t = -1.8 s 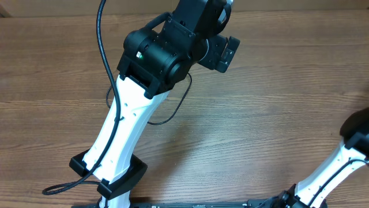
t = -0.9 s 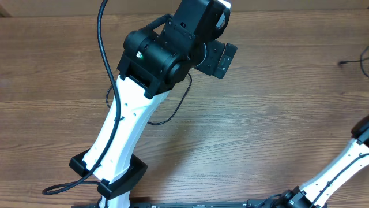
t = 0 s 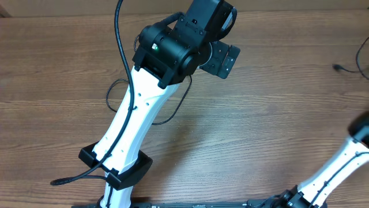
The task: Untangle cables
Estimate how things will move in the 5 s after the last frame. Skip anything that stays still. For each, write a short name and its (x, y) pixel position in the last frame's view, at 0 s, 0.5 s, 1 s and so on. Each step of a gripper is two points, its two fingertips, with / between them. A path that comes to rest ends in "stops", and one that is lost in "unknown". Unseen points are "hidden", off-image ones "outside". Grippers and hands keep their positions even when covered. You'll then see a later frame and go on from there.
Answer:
thin black cable: (359, 64) (348, 60) (340, 57) (340, 57) (338, 56) (328, 55) (318, 54) (311, 53) stops
robot's left gripper: (194, 41)/(228, 58) (194, 40)/(228, 57) (197, 35)/(232, 52) (198, 34)/(232, 52) (197, 35)/(231, 52) (196, 39)/(229, 57) (199, 49)/(229, 64) (195, 56)/(223, 72) (195, 57)/(222, 73) stops
robot's right gripper: outside outside outside outside (357, 59)/(357, 59) (325, 47)/(325, 47) (302, 48)/(321, 63) (305, 28)/(323, 48) (275, 29)/(292, 48) (264, 46)/(280, 63) (265, 45)/(278, 57)

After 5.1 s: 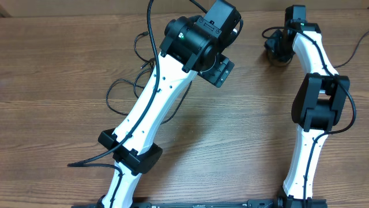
thin black cable: (311, 53) (311, 53) (311, 53) (311, 52) (312, 48) (312, 33) (330, 17) (354, 27) (350, 39) (348, 44) (348, 45)
robot's left gripper: (195, 58)/(220, 74) (195, 59)/(219, 74) (195, 59)/(219, 74) (195, 58)/(219, 74) (196, 58)/(219, 74) (196, 58)/(219, 74) (196, 59)/(219, 74) (202, 56)/(219, 67) (204, 53)/(222, 64) (204, 52)/(222, 64) (195, 48)/(208, 54)
robot's right gripper: (269, 50)/(273, 54) (263, 50)/(269, 55) (257, 31)/(275, 45) (257, 32)/(274, 44) (265, 43)/(265, 43) outside outside outside outside (358, 44)/outside outside

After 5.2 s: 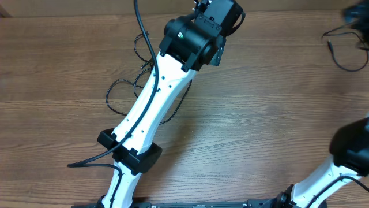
black USB cable: (140, 88) (140, 88) (140, 88) (140, 88) (140, 88) (140, 88) (143, 89) (168, 81) (201, 64) (242, 45) (245, 38)
black cable with silver plug: (161, 86) (161, 86) (161, 86) (161, 86) (161, 86) (161, 86) (161, 86) (172, 84) (199, 99) (201, 99) (205, 101)
robot's left gripper: (180, 38)/(208, 47) (98, 14)/(135, 6) (43, 36)/(79, 20) (59, 33)/(94, 21) (60, 36)/(95, 24) (62, 38)/(96, 25) (64, 41)/(97, 28) (80, 40)/(112, 31) (160, 38)/(181, 48) (156, 40)/(181, 53) (155, 48)/(181, 55)
robot's right gripper: (341, 13)/(362, 32) (218, 34)/(244, 39) (159, 74)/(181, 71) (131, 110)/(152, 102) (143, 97)/(159, 92) (144, 95)/(155, 92) (154, 93)/(154, 93) (176, 48)/(176, 48) (215, 31)/(215, 31) outside outside

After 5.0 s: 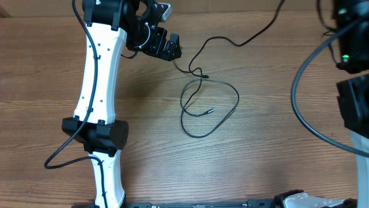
black USB cable: (245, 38) (277, 42) (259, 46) (243, 41) (281, 39) (347, 71) (355, 62) (349, 42) (348, 46) (368, 118) (361, 122)
black cable with silver plug: (205, 101) (212, 102) stops
robot's left gripper: (155, 48)/(181, 55) (155, 49)/(181, 55) (153, 49)/(179, 54) (140, 47)/(166, 48) (142, 43)/(171, 46) (147, 44)/(174, 47) (157, 46)/(184, 51) (158, 47)/(185, 51) (163, 48)/(190, 53) (165, 49)/(191, 54) (166, 49)/(193, 55)

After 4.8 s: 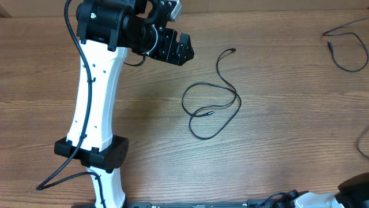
black USB cable: (363, 143) (358, 91) (358, 82) (357, 85) (355, 89) (352, 91) (349, 92) (350, 95) (349, 98) stops
robot's right gripper: outside outside outside outside outside outside (342, 68)/(342, 68) (322, 62)/(349, 70) (300, 53)/(327, 58) (290, 58)/(306, 61) (297, 63)/(297, 63)

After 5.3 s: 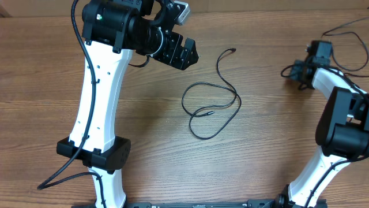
black USB cable: (353, 98) (357, 105) (360, 107) stops
black cable with silver plug: (213, 99) (213, 99) (213, 99) (213, 99) (213, 99) (213, 99) (213, 99) (212, 100) (210, 101) (207, 94) (208, 86)
robot's left gripper: (171, 50)/(197, 59) (171, 50)/(197, 59) (171, 50)/(197, 59) (172, 50)/(197, 59) (140, 29)/(174, 33) (118, 37)/(154, 39) (117, 39)/(152, 41) (120, 47)/(154, 50) (122, 51)/(155, 53) (121, 52)/(153, 55) (120, 52)/(152, 54)
robot's right gripper: (303, 74)/(303, 74) (352, 90)/(352, 90) (352, 85)/(352, 85) (332, 28)/(344, 34) (226, 73)/(241, 77) (211, 87)/(221, 100) (205, 99)/(217, 113) (206, 104)/(218, 117) (202, 115)/(202, 115) (203, 108)/(203, 108) (244, 10)/(244, 10)

